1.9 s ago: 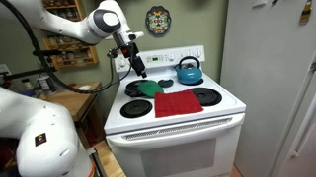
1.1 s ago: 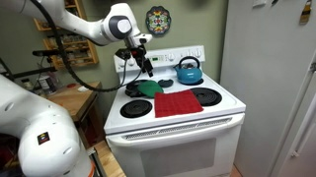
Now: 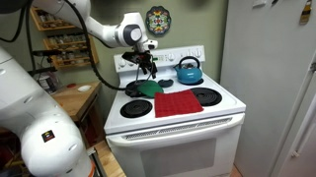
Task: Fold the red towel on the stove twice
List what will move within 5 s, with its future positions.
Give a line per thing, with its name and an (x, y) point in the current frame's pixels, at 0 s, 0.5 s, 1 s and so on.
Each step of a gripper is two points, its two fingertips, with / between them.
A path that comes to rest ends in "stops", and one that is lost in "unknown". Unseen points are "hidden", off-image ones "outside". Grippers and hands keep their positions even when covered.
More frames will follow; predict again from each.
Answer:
gripper: (154, 78)/(146, 74) (159, 85)/(150, 82) (159, 90)/(150, 88) (162, 92)/(154, 89) (161, 94)/(156, 92) (160, 94)/(156, 93) (160, 94)/(159, 93) (160, 94)/(160, 93) (167, 96)/(167, 96) (178, 99)/(177, 99) (181, 100)/(180, 99)

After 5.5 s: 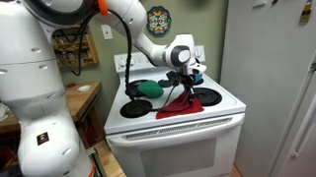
gripper: (191, 104)/(190, 103) (194, 103)/(194, 103) (197, 105)/(197, 105) (199, 107)/(198, 106) (202, 109)/(197, 102) (195, 108)/(190, 99) (179, 111)/(175, 102) (171, 115)/(166, 105) (166, 117)/(161, 110) (163, 115)/(162, 114) (167, 108)/(167, 108)

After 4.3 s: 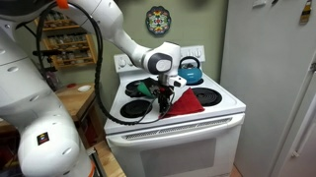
red towel: (185, 105) (186, 105) (186, 104) (188, 104) (189, 103) (189, 103) (190, 102) (190, 101) stops
gripper: (164, 117)/(161, 113) (164, 112)/(163, 112) (170, 105)/(169, 105) (172, 103)/(172, 102) (177, 95)/(176, 95) (182, 92)/(182, 92) (182, 90)/(181, 90) (184, 89)/(183, 89) (187, 89)/(186, 89) (191, 88)/(185, 87) (194, 84)/(181, 83)

